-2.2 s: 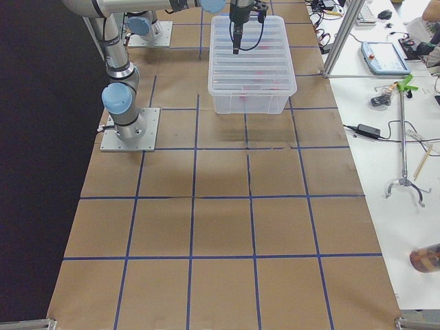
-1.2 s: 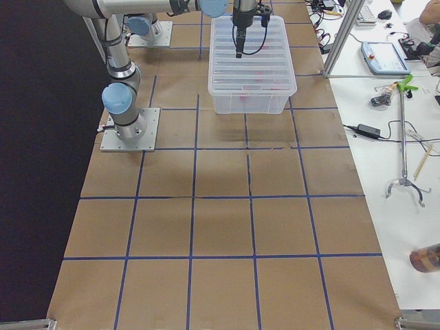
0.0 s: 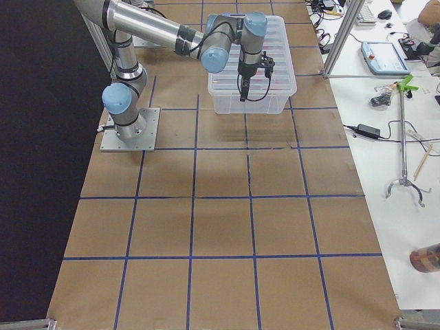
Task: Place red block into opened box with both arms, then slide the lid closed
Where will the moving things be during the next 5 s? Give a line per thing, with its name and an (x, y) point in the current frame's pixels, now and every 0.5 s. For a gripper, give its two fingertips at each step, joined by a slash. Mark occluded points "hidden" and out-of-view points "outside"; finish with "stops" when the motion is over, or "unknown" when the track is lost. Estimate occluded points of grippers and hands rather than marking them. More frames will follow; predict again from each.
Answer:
clear ribbed plastic lid: (251, 54) (251, 55) (252, 56) (252, 58) (252, 64) (252, 71) (252, 77) (252, 83) stops
robot's left gripper: outside outside outside outside outside outside outside outside (243, 3)/(230, 6) (244, 14)/(230, 14) (243, 22)/(230, 22)
robot's right gripper: (243, 86)/(242, 100) (241, 89)/(239, 103) (241, 92)/(241, 107) (242, 97)/(243, 111) (242, 105)/(243, 120) (241, 113)/(242, 128) (243, 122)/(244, 137) (241, 129)/(242, 145) (241, 129)/(241, 146) (244, 105)/(242, 121) (245, 60)/(242, 74)

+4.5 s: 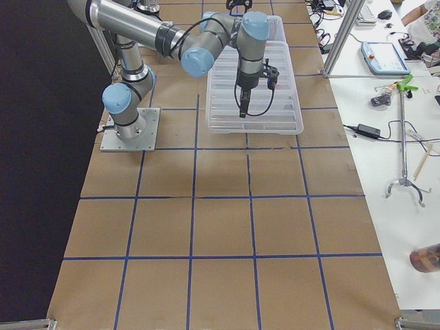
robot's left gripper: (244, 15)/(230, 15) (243, 23)/(230, 23) (242, 28)/(231, 28) (240, 27)/(235, 27) (241, 11)/(235, 11) (241, 1)/(235, 1) (245, 22)/(239, 23) (244, 39)/(238, 39) (242, 48)/(236, 48) (243, 49)/(237, 49) (246, 22)/(231, 22)
robot's right gripper: (244, 102)/(242, 118) (244, 57)/(241, 71) (238, 37)/(235, 51) (237, 35)/(234, 49) (237, 36)/(234, 49) (237, 35)/(234, 49) (236, 35)/(234, 49) (237, 36)/(234, 49) stops

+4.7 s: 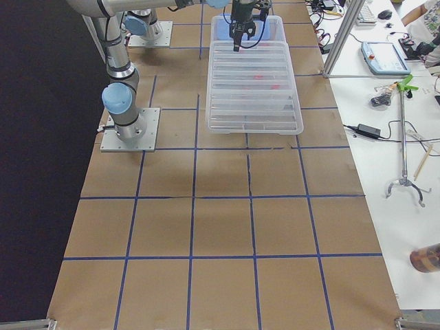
clear ribbed plastic lid: (252, 86) (252, 86) (252, 86) (252, 86) (252, 86) (252, 85) (252, 83) (253, 76) (253, 69) (253, 63) (253, 57)
robot's left gripper: (246, 42)/(234, 43) (243, 7)/(227, 7) outside outside outside stops
robot's right gripper: (238, 38)/(236, 51) (241, 42)/(238, 56) (247, 70)/(246, 86) (250, 119)/(250, 138) (246, 143)/(245, 161) (244, 140)/(242, 158) (242, 132)/(240, 149) (240, 125)/(240, 142) (243, 115)/(242, 132) (244, 107)/(243, 122) (245, 100)/(242, 115)

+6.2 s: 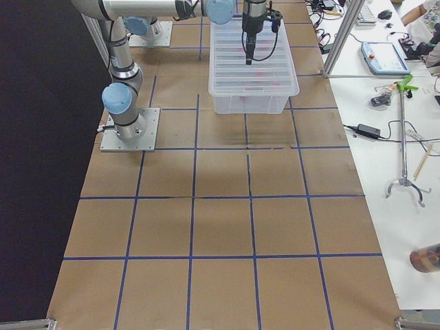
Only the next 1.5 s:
robot's right gripper: (249, 50)/(248, 64) (240, 37)/(239, 51) stops

